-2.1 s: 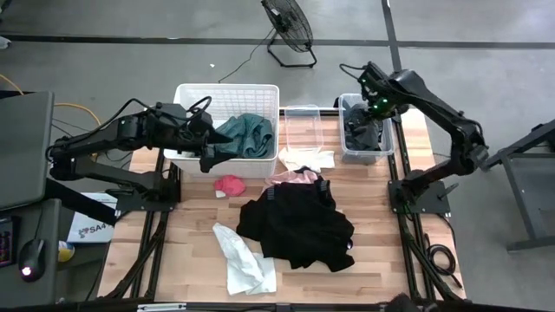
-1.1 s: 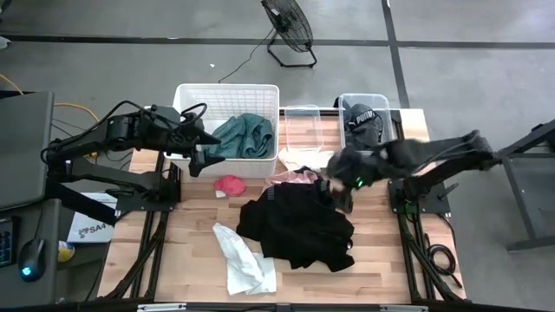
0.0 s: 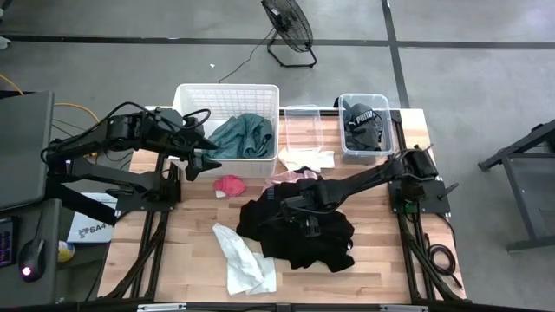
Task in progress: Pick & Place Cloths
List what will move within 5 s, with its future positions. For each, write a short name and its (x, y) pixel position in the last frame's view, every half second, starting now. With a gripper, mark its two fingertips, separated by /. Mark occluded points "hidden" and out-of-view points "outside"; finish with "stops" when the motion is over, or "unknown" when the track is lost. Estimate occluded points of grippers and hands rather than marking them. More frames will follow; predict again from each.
large black shirt: (300, 225) (300, 225) (300, 225) (294, 211) (284, 187) (279, 169) (291, 178) (310, 197) (303, 185) (296, 170) (285, 164)
robot's left gripper: (217, 149)/(221, 165) (217, 149)/(221, 165) (217, 150)/(221, 166) (217, 150)/(221, 166) (217, 150)/(221, 166) (218, 150)/(222, 165) (222, 146)/(225, 162) (222, 146)/(225, 162) (222, 146)/(225, 162) (235, 133)/(233, 154) (251, 129)/(247, 157)
robot's right gripper: (302, 218)/(301, 204) (304, 213)/(304, 212) (302, 222)/(301, 207) (303, 220)/(303, 220) (297, 201)/(297, 201) (300, 161)/(300, 160) (303, 157)/(303, 157) (325, 166)/(325, 166) (325, 159)/(325, 159) (295, 136)/(295, 136) (289, 130)/(289, 130)

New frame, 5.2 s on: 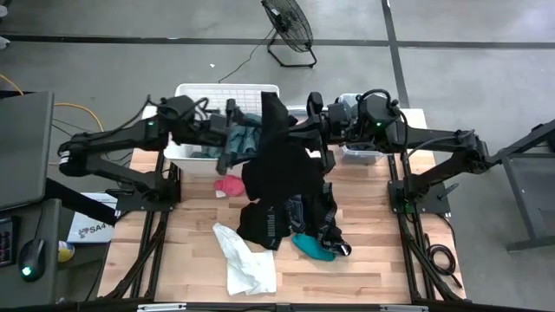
large black shirt: (280, 161) (291, 160) (290, 154) (272, 140) (253, 127) (234, 113) (232, 125) (230, 129) (229, 129) (223, 129) (220, 130)
robot's left gripper: (265, 127)/(262, 155) (288, 129)/(284, 156) (291, 138)/(290, 142) (289, 138)/(289, 139) (260, 101)/(261, 102) (231, 96)/(232, 97) (230, 113)/(231, 114) (227, 119)/(233, 123) (223, 110)/(234, 119) (219, 122)/(225, 131) (212, 139)/(216, 149)
robot's right gripper: (285, 132)/(285, 132) (277, 137)/(277, 136) (277, 138)/(277, 137) (282, 135)/(282, 128) (319, 119)/(321, 96) (323, 119)/(327, 99) (319, 127)/(324, 108) (319, 132)/(324, 114) (325, 158)/(331, 143) (327, 197)/(332, 178) (320, 217)/(325, 200)

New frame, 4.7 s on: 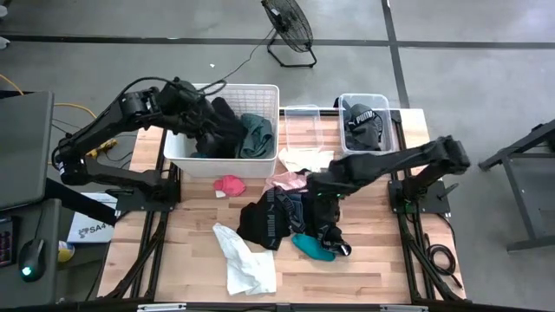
black briefs with patterned waistband: (323, 216) (323, 216) (324, 217) (330, 222) (331, 224) (326, 208) (322, 165) (344, 122) (356, 128) (363, 132) (363, 133)
robot's left gripper: (218, 131)/(223, 140) (209, 141)/(213, 151) (201, 138)/(205, 149) (200, 139)/(204, 150) (200, 139)/(204, 150) (200, 139)/(204, 150) (200, 138)/(204, 149) stops
robot's right gripper: (324, 207)/(328, 189) (318, 219)/(326, 203) (317, 219)/(330, 207) (324, 224)/(334, 216) (329, 220)/(331, 219) (332, 203)/(333, 203) (335, 170)/(336, 169) (349, 124)/(351, 123) (375, 105)/(377, 104) (369, 115)/(370, 114) (365, 127)/(366, 125)

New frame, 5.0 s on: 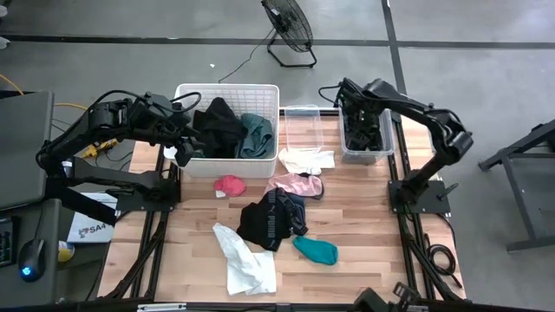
robot's left gripper: (199, 135)/(205, 145) (199, 135)/(205, 145) (199, 135)/(205, 145) (199, 135)/(204, 145) (197, 137)/(202, 147) (195, 139)/(200, 150) (193, 141)/(197, 152) (189, 140)/(193, 152) (187, 141)/(190, 152) (185, 142)/(189, 153) (180, 142)/(183, 154)
robot's right gripper: (365, 127)/(366, 125) (364, 132)/(365, 131) (364, 133)/(367, 129) (359, 136)/(373, 128) (351, 161)/(365, 157) (330, 199)/(345, 197) (306, 244)/(323, 244) (308, 249)/(325, 253) (311, 250)/(328, 254) (316, 254)/(318, 254) (314, 247)/(314, 247)

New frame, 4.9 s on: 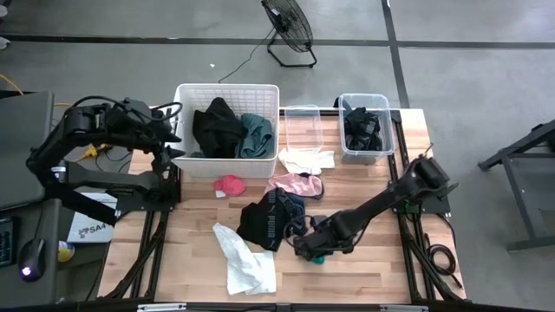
teal sock: (313, 250) (308, 215) (307, 176) (306, 137) (304, 130) stops
robot's left gripper: (181, 142)/(184, 153) (180, 145)/(184, 156) (186, 141)/(190, 152) (191, 136)/(196, 147) stops
robot's right gripper: (314, 252)/(315, 252) (307, 210)/(307, 210) (307, 159)/(307, 159) (311, 126)/(311, 126) (307, 131)/(307, 131) (305, 134)/(307, 126) (294, 143)/(304, 140) (294, 158)/(305, 156) (301, 164)/(312, 164) (301, 165)/(312, 162) (301, 171)/(309, 165)

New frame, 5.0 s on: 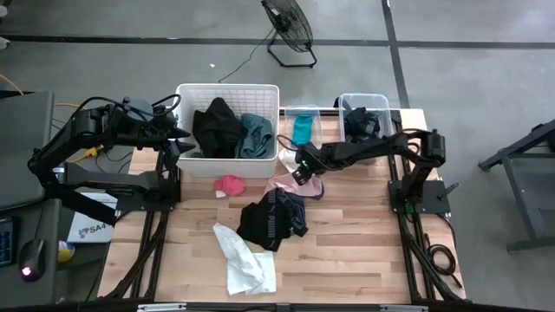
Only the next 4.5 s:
white sock: (306, 159) (305, 160) (303, 164) (301, 166) (302, 168) (303, 167) (303, 166) (303, 166) (301, 168) (300, 170)
robot's right gripper: (301, 171)/(309, 165) (303, 173)/(312, 168) (305, 176)/(306, 176) (302, 170)/(302, 170) (301, 174)/(302, 174) (303, 176)/(308, 175) (289, 164)/(300, 162) (287, 171)/(298, 168) (291, 178)/(294, 178) (288, 172)/(289, 172)

